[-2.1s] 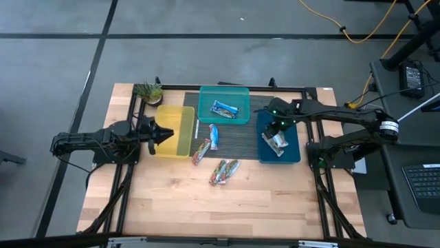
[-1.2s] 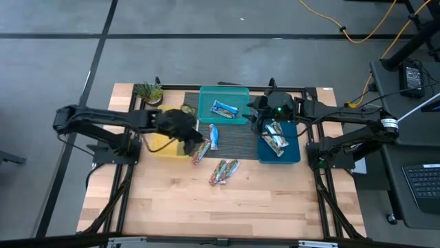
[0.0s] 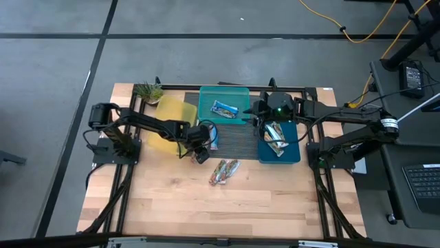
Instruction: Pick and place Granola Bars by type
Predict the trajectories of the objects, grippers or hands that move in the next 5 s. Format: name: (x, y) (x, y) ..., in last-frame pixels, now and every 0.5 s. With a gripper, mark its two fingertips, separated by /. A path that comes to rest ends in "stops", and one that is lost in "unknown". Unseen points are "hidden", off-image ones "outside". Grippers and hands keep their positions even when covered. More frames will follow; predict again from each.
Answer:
multicolored granola bar: (200, 152) (200, 151) (200, 151) (200, 150) (200, 150) (201, 137) (196, 123) (169, 119) (172, 129) (175, 133) (175, 133)
robot's left gripper: (203, 148)/(207, 154) (206, 147)/(209, 153) (204, 142)/(207, 149) (204, 141)/(206, 148) (204, 145)/(205, 146) (211, 137)/(211, 137) (196, 121)/(196, 121) (173, 113)/(173, 113) (175, 126)/(175, 126) (174, 125)/(175, 128) (194, 115)/(194, 123)

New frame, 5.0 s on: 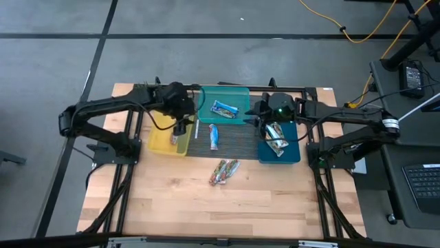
light blue granola bar: (214, 136) (214, 136) hidden hidden hidden hidden (191, 117) (173, 127) (169, 132) stops
robot's left gripper: (194, 115)/(194, 123) (211, 126)/(208, 133) (215, 137)/(208, 144) (220, 138)/(214, 145) (209, 133)/(209, 133) (213, 110)/(213, 111) (192, 121)/(192, 122) (176, 128)/(176, 129) (172, 134)/(172, 135) (177, 124)/(181, 130) (194, 125)/(192, 136)
robot's right gripper: (243, 121)/(245, 114) (252, 119)/(253, 112) stops

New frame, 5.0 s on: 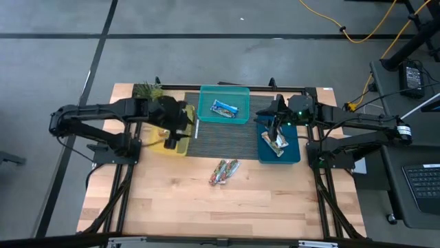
multicolored granola bar: (229, 172) (229, 172) (229, 172) (229, 172) (229, 173) (230, 173) (234, 176) (238, 178) stops
robot's left gripper: (194, 125)/(192, 136) (213, 142)/(208, 152) (216, 161)/(215, 170) (216, 171)/(217, 180) (218, 175)/(221, 184) (222, 183)/(222, 184) (222, 177)/(222, 177) (220, 163)/(220, 163) (200, 122)/(200, 122) (179, 97)/(179, 97) (174, 119)/(174, 119)
robot's right gripper: (254, 120)/(256, 114) (254, 120)/(256, 114) (254, 129)/(254, 123) (254, 131)/(254, 124) (254, 131)/(254, 125) (256, 139)/(254, 132) stops

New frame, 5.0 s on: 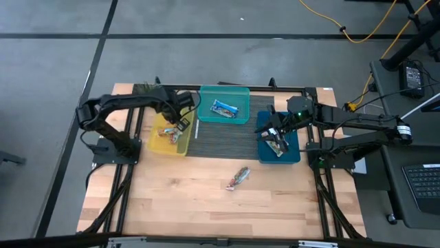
robot's left gripper: (174, 119)/(174, 119) (169, 122)/(170, 123) (175, 118)/(179, 121) (214, 135)/(216, 139) (237, 160)/(237, 167) (237, 171)/(237, 178) (237, 172)/(238, 182) (239, 170)/(241, 180) (238, 173)/(239, 179) (231, 171)/(231, 171) (224, 144)/(224, 144)

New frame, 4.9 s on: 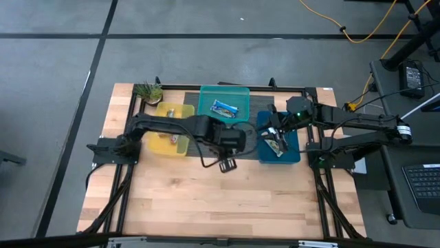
multicolored granola bar: hidden hidden (185, 115) (185, 119) (185, 123) stops
robot's left gripper: (227, 151)/(227, 152) (198, 103)/(198, 103) (180, 104)/(180, 105) (182, 122)/(183, 122) (181, 113)/(186, 116) (179, 120)/(179, 120) (164, 127)/(164, 127) (170, 131)/(170, 131) (175, 135)/(175, 135) stops
robot's right gripper: (257, 138)/(255, 132) (257, 138)/(255, 131) (257, 137)/(255, 130) (257, 132)/(255, 125) (256, 128)/(255, 121) (255, 121)/(255, 114) (254, 118)/(254, 111) (254, 118)/(254, 110) (252, 122)/(252, 118) (264, 137)/(264, 137) (282, 138)/(282, 138)

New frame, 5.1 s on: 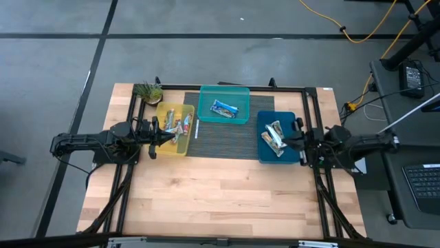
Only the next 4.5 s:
robot's right gripper: (282, 140)/(282, 140) (280, 151)/(280, 151) (278, 149)/(278, 148) stops

